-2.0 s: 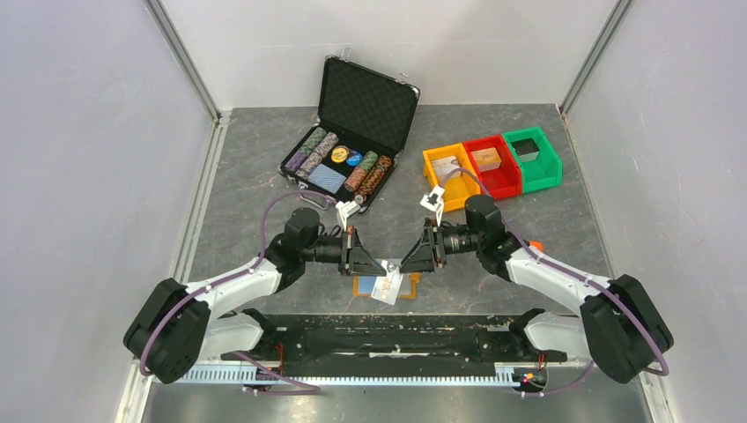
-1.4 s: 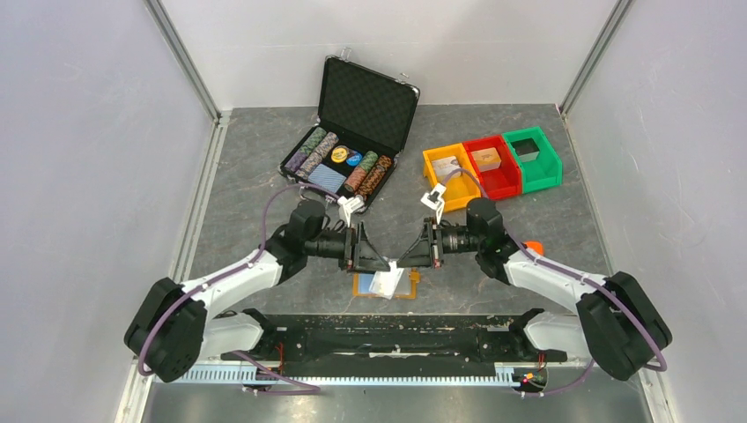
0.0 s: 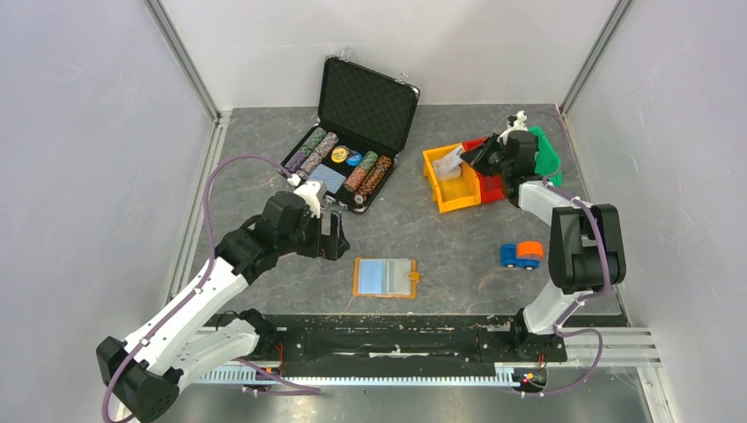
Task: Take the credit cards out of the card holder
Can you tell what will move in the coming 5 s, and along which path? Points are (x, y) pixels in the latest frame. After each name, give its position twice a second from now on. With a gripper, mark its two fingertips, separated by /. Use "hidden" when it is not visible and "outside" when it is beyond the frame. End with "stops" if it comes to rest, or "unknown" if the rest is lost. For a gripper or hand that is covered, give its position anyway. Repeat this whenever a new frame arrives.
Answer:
robot's left gripper: (318, 239)/(348, 244) (318, 240)/(348, 245) (319, 241)/(349, 246) (320, 242)/(350, 247) (333, 252)/(358, 255) (350, 265)/(364, 264) (357, 274)/(366, 273) (363, 277)/(370, 276) stops
robot's right gripper: (464, 156)/(464, 156) (456, 160)/(456, 160) (456, 159)/(459, 161) (461, 142)/(472, 148) (446, 177)/(458, 179) (419, 250)/(430, 250) (403, 270)/(412, 270) (401, 277)/(411, 277) (406, 273)/(414, 273) (402, 277)/(410, 277) (382, 277)/(389, 276)

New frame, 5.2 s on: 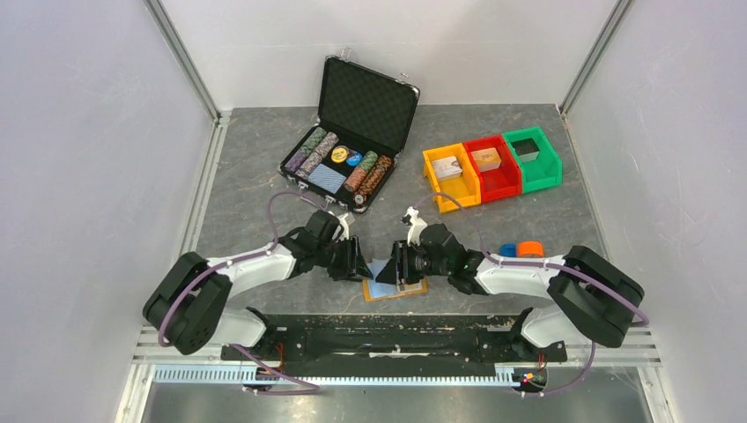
gold credit card: (409, 275) (409, 275) (409, 275) (409, 275) (409, 275) (409, 275) (407, 274) (400, 269) (398, 266) (381, 276) (381, 276)
robot's right gripper: (377, 278)/(384, 277) (380, 269)/(389, 267) (398, 271)/(407, 269) (408, 273)/(418, 271) (413, 276)/(422, 274) (416, 277)/(421, 277) (418, 278)/(418, 278) (397, 271)/(398, 271) (392, 276)/(398, 274) (383, 283)/(393, 279) (381, 284)/(389, 281)

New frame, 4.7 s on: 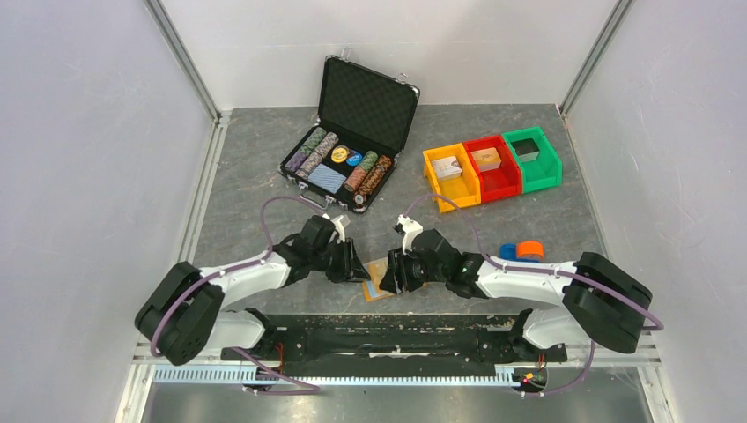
robot's right gripper: (380, 286)/(390, 281) (385, 278)/(392, 275) (391, 272)/(396, 271) (389, 274)/(395, 272) (390, 277)/(393, 277) (393, 281)/(393, 281) stops

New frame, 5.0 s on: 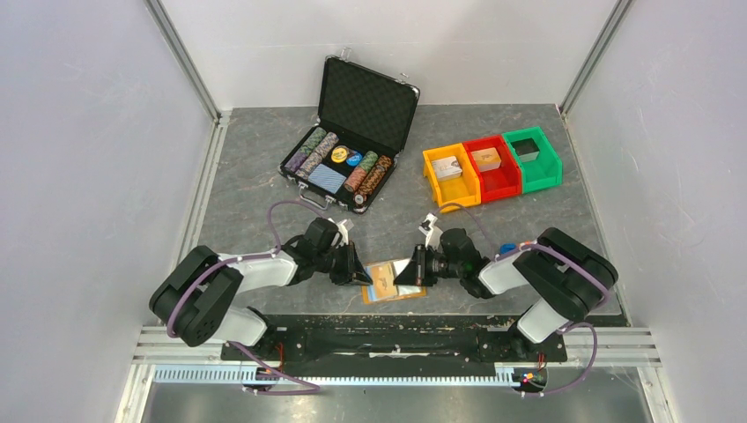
orange card holder: (394, 280) (394, 280) (394, 280) (396, 281) (396, 282) (395, 278) (366, 275) (354, 274) stops
gold credit card: (384, 280) (392, 279) (392, 279) (392, 279) (391, 280) (404, 266) (410, 248) (405, 248) (400, 257) (401, 255) (397, 232)
robot's left gripper: (369, 282)/(371, 282) (369, 282)/(371, 282) (370, 282)/(371, 282) (371, 282)/(372, 282) (371, 282)/(372, 282) (370, 282)/(371, 282) (366, 263)/(377, 260) (365, 244)/(379, 244) (379, 247)/(390, 249) (391, 248)/(391, 248) (385, 227)/(385, 227)
robot's right gripper: (394, 281)/(394, 281) (403, 277)/(403, 277) (402, 278)/(403, 278) (398, 274)/(401, 273) (397, 277)/(397, 277) (411, 263)/(411, 263) (419, 239)/(419, 239) (412, 243)/(412, 243) (406, 252)/(406, 252) (404, 246)/(407, 242) (409, 234)/(413, 233)

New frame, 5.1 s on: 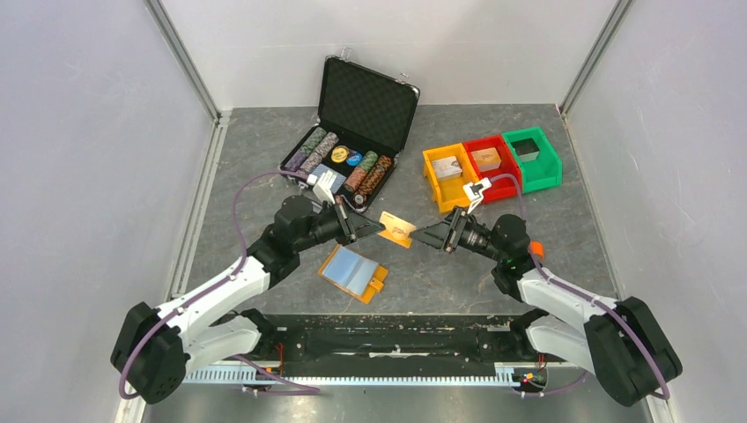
gold credit card: (397, 229) (398, 219) (408, 196) (467, 144) (496, 145) (490, 155) stops
robot's left gripper: (384, 225)/(384, 225) (384, 216)/(384, 216) (373, 227)/(386, 219) (346, 234)/(369, 234) (336, 236)/(362, 239) (337, 236)/(364, 239) (337, 236)/(364, 239) (336, 236)/(363, 239) (328, 234)/(357, 235) (323, 239)/(353, 240) (323, 224)/(352, 226)
robot's right gripper: (410, 234)/(413, 233) (410, 227)/(411, 228) (418, 201)/(418, 201) (486, 151)/(486, 151) (507, 151)/(507, 151) (505, 155)/(505, 155) (496, 157)/(496, 157) (498, 147)/(499, 148) (503, 139)/(507, 141) (459, 151)/(470, 151) (435, 198)/(461, 190)

